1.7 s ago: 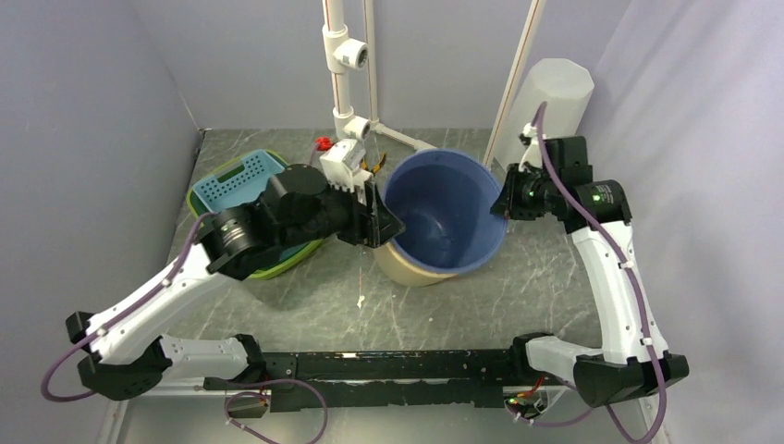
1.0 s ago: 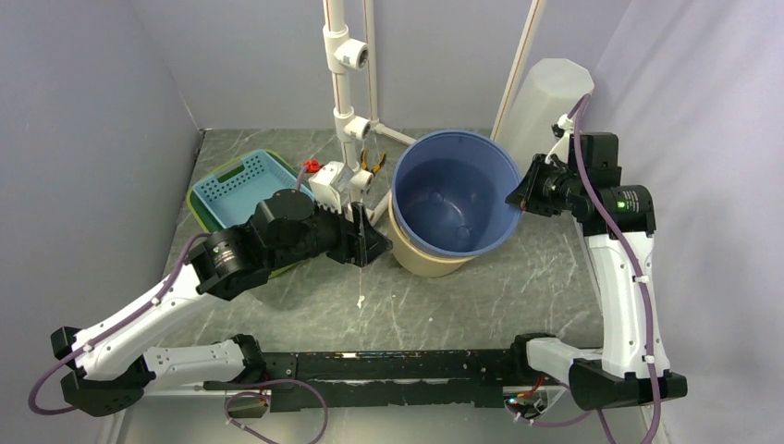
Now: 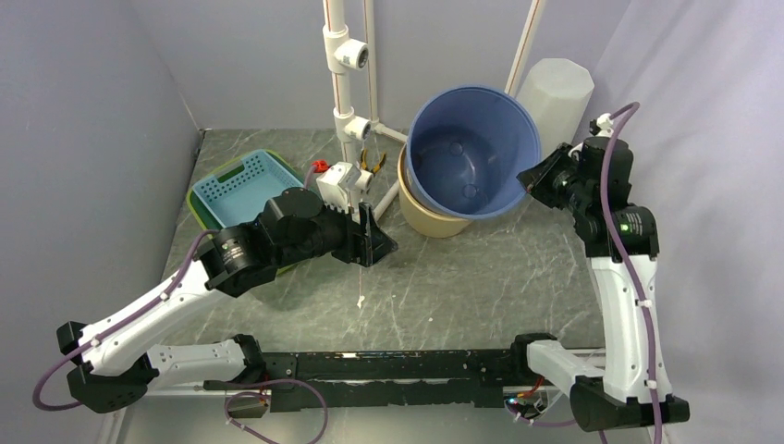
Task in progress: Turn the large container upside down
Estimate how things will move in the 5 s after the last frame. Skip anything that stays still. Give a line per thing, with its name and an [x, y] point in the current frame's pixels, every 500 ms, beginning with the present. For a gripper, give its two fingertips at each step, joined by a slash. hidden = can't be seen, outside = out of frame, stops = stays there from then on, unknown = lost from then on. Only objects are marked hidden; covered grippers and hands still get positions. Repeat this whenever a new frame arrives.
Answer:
large blue bucket: [468, 161] [476, 154] [472, 175] [453, 227] [445, 262] [432, 278] [413, 289] [403, 296] [401, 284] [406, 276] [413, 275]
robot's left gripper: [373, 236]/[396, 245] [372, 236]/[396, 244] [360, 238]/[385, 246] [326, 247]/[350, 255] [324, 253]/[347, 267] [364, 257]/[386, 271] [351, 268]/[359, 271] [350, 273]/[350, 273] [336, 264]/[336, 264] [337, 264]/[337, 264] [342, 267]/[342, 267]
robot's right gripper: [522, 175]/[524, 177] [543, 163]/[545, 164] [548, 175]/[550, 175] [517, 219]/[519, 218] [505, 259]/[508, 259] [489, 268]/[491, 268] [459, 259]/[462, 259] [447, 258]/[462, 256] [452, 265]/[469, 262] [443, 259]/[455, 258] [438, 255]/[448, 254]

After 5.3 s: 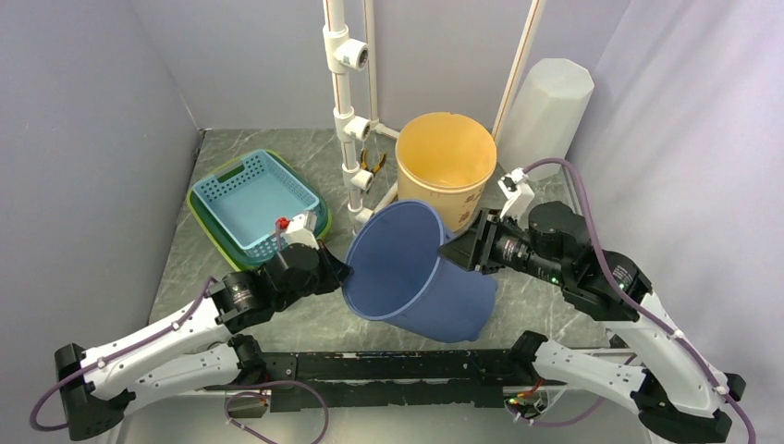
large blue bucket: [418, 276] [421, 277] [425, 278] [428, 280] [431, 284] [433, 284] [448, 281] [458, 281] [459, 281] [455, 278] [444, 273]
robot's left gripper: [350, 269]/[350, 269] [350, 272]/[350, 272] [356, 281]/[356, 281] [363, 290]/[363, 290] [368, 293]/[368, 293] [367, 296]/[369, 295] [355, 295]/[372, 293] [323, 289]/[350, 284] [290, 280]/[324, 274] [271, 266]/[305, 257] [262, 260]/[296, 249]
robot's right gripper: [437, 249]/[446, 249] [423, 252]/[433, 251] [415, 250]/[423, 249] [403, 248]/[414, 248] [396, 245]/[405, 245] [397, 241]/[401, 241] [405, 247]/[408, 247] [409, 255]/[413, 254] [407, 262]/[411, 261] [396, 268]/[400, 266] [376, 275]/[379, 274]

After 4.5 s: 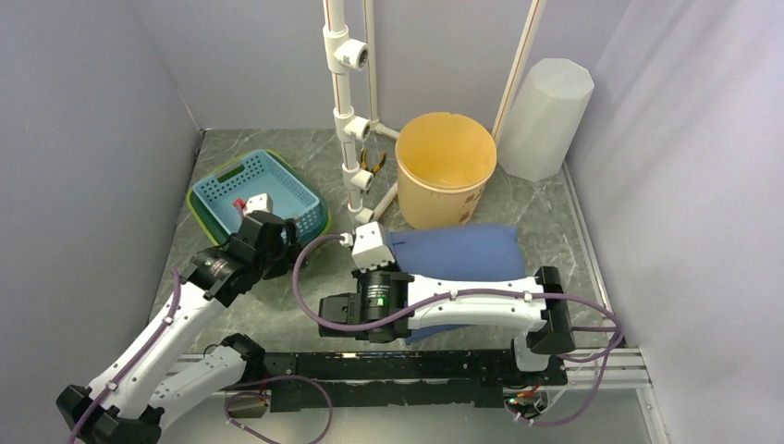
large blue bucket: [454, 277] [443, 273] [431, 269] [414, 267] [405, 269] [404, 269] [404, 270] [406, 270] [432, 270] [470, 269] [473, 267]
robot's left gripper: [270, 264]/[303, 255] [261, 260]/[295, 249] [249, 264]/[284, 252] [243, 266]/[278, 253] [237, 263]/[274, 252] [235, 253]/[272, 244] [238, 252]/[276, 244] [235, 252]/[274, 244] stops
robot's right gripper: [394, 268]/[398, 267] [375, 276]/[379, 274] [353, 285]/[357, 283] [352, 300]/[352, 300] [360, 304]/[360, 304] [329, 295]/[356, 278] [356, 248]/[400, 233] [352, 242]/[394, 224] [402, 237]/[445, 229] [410, 245]/[448, 235] [350, 319]/[388, 299]

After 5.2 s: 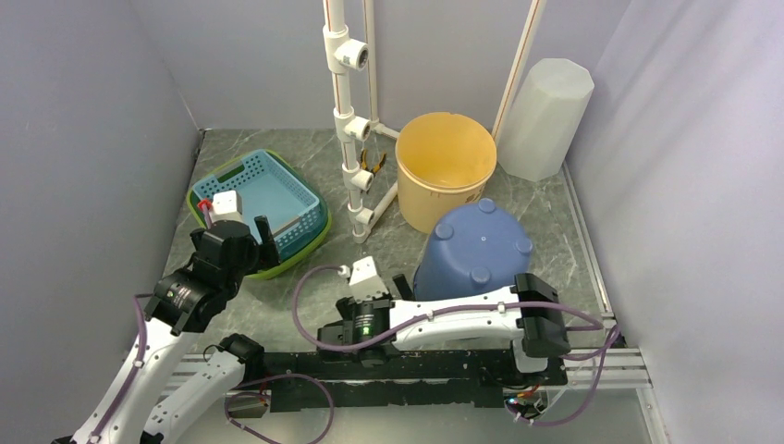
large blue bucket: [473, 267] [506, 243] [514, 231] [533, 214] [552, 195] [562, 188] stops
yellow bucket: [445, 173] [445, 173] [445, 173] [445, 173] [445, 173] [445, 173] [445, 173] [445, 173] [443, 175] [437, 186] [434, 211]
robot's left gripper: [232, 252]/[271, 243] [232, 252]/[272, 244] [237, 252]/[276, 245] [241, 253]/[280, 247] [246, 251]/[284, 246] [245, 251]/[284, 246] [247, 250]/[285, 246] stops
robot's right gripper: [374, 315]/[411, 300] [428, 288]/[468, 291] [476, 252]/[513, 269] [508, 232]/[543, 252] [521, 212]/[555, 229] [528, 209]/[561, 226] [498, 190]/[523, 210] [473, 173]/[492, 191] [468, 182]/[479, 191] [475, 189]/[482, 195] [485, 220]/[490, 223]

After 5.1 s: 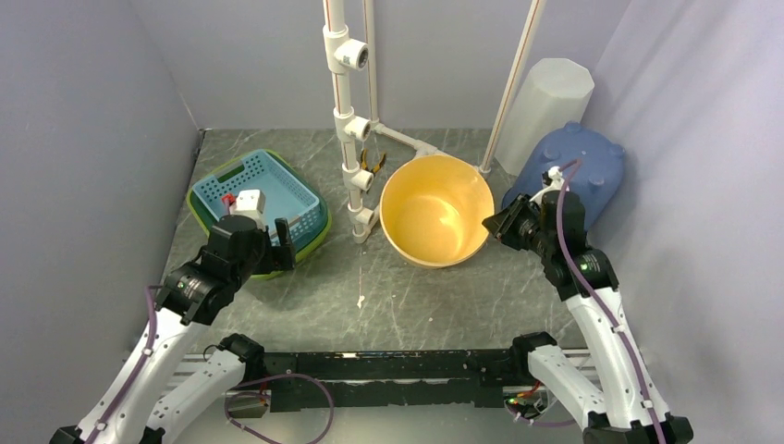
yellow bucket: [434, 215] [429, 241] [424, 261] [422, 266] [415, 270] [407, 276] [405, 279] [406, 280] [405, 282] [401, 284] [397, 282]
robot's left gripper: [256, 250]/[294, 248] [313, 237]/[338, 240] [364, 264]/[388, 276] [358, 262]/[368, 265] [357, 265]/[362, 266] [343, 269]/[346, 270] [342, 271]/[344, 271] [343, 272]/[344, 273] [340, 278]/[341, 278] [328, 289]/[340, 290] [319, 291]/[347, 293]
robot's right gripper: [486, 221]/[491, 224] [481, 243]/[486, 244] [477, 251]/[482, 251] [477, 255]/[481, 255] [473, 254]/[478, 253] [459, 250]/[476, 244] [451, 256]/[462, 250] [438, 252]/[445, 248] [422, 253]/[429, 249] [395, 255]/[402, 251] [382, 247]/[389, 243]

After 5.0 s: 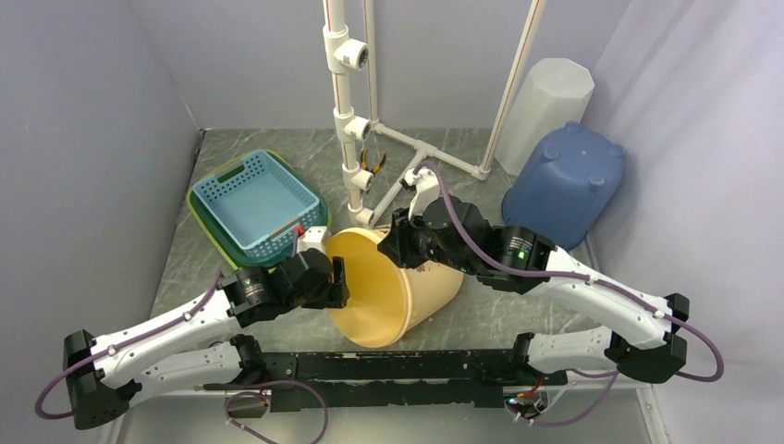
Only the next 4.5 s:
yellow bucket: [397, 282] [394, 282] [407, 277] [422, 271] [429, 275] [433, 277] [442, 284] [453, 293] [454, 291] [454, 284]
robot's left gripper: [319, 291]/[347, 293] [311, 294]/[343, 295] [315, 294]/[341, 293] [313, 298]/[341, 297] [305, 285]/[339, 284] [299, 275]/[336, 277] [277, 251]/[315, 253] [284, 252]/[321, 258] [280, 253]/[317, 260] [265, 252]/[304, 255]
robot's right gripper: [382, 247]/[389, 243] [377, 244]/[384, 240] [378, 263]/[384, 259] [387, 263]/[388, 262] [392, 266]/[404, 258] [399, 260]/[417, 248] [404, 266]/[426, 251] [423, 312]/[446, 292] [425, 293]/[441, 279] [410, 283]/[422, 273]

